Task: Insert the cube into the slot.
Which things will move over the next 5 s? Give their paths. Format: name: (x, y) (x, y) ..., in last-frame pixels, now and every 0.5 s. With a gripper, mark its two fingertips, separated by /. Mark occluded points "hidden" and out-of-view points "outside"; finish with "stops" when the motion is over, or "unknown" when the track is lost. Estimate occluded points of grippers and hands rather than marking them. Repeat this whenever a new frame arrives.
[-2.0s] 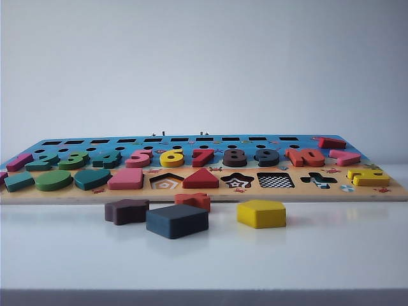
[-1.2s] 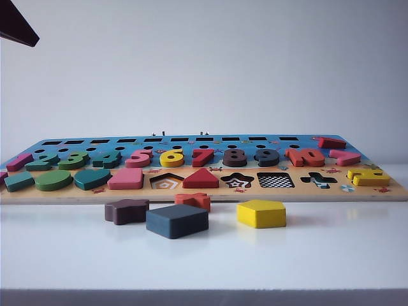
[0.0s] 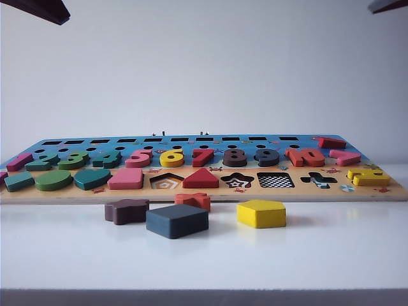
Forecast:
dark blue square block: (177, 221) (177, 221) (177, 221) (177, 221) (177, 221) (177, 221) (177, 221) (178, 220) (176, 215) (197, 112) (229, 111)
robot's left gripper: (78, 27)/(78, 27) (88, 16)/(88, 16) stops
robot's right gripper: outside/(379, 8) (265, 51)/(296, 85) (196, 155)/(250, 170) (145, 181)/(221, 183) (128, 214)/(211, 207) (128, 233)/(210, 220) (141, 235)/(195, 225) (146, 234)/(192, 226) (151, 232)/(187, 226) (153, 121)/(184, 125) (250, 87)/(277, 90)

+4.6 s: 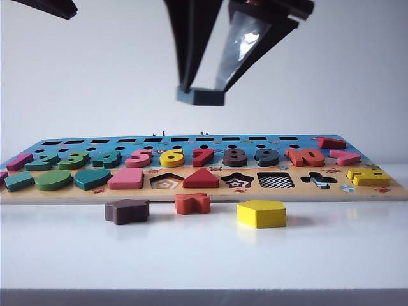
dark blue square block: (200, 96) (233, 113) (266, 131) (281, 156) (279, 165) (268, 168) (276, 167) (276, 169) (275, 165) stops
robot's left gripper: (87, 20)/(87, 20) (97, 13)/(97, 13) (107, 5)/(107, 5) (105, 5)/(105, 5) outside stops
robot's right gripper: (169, 111)/(198, 115) (251, 87)/(279, 90) (251, 128)/(280, 129) (264, 167)/(294, 167) (260, 172)/(288, 172) (253, 179)/(274, 173) (271, 177)/(275, 166) (273, 182)/(274, 172) (274, 178)/(270, 166) (274, 178)/(270, 166) (271, 176)/(268, 164)

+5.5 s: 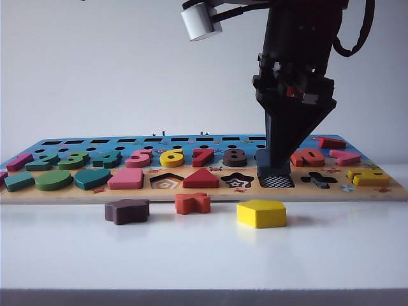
dark blue square block: (273, 163) (274, 165) (276, 171) (276, 173) (278, 171) (279, 171) (276, 174) (278, 180) (276, 178) (275, 175) (275, 173)
robot's right gripper: (271, 177)/(269, 165) (272, 179)/(270, 167) (274, 186)/(273, 174) (273, 187)/(271, 175) (277, 186)/(274, 173) (277, 185)/(274, 173) (275, 187)/(272, 175) (276, 192)/(271, 171) (277, 187)/(273, 165) (277, 185)/(273, 164) (276, 182)/(274, 160)

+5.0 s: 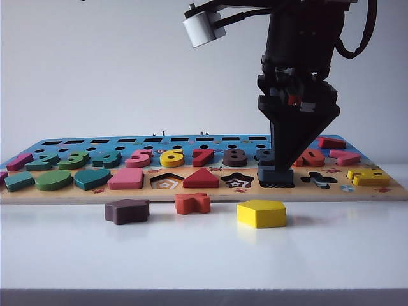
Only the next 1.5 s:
robot's right gripper: (276, 182)/(274, 160) (273, 182)/(271, 161) (273, 179)/(272, 158) (275, 144)/(276, 142)

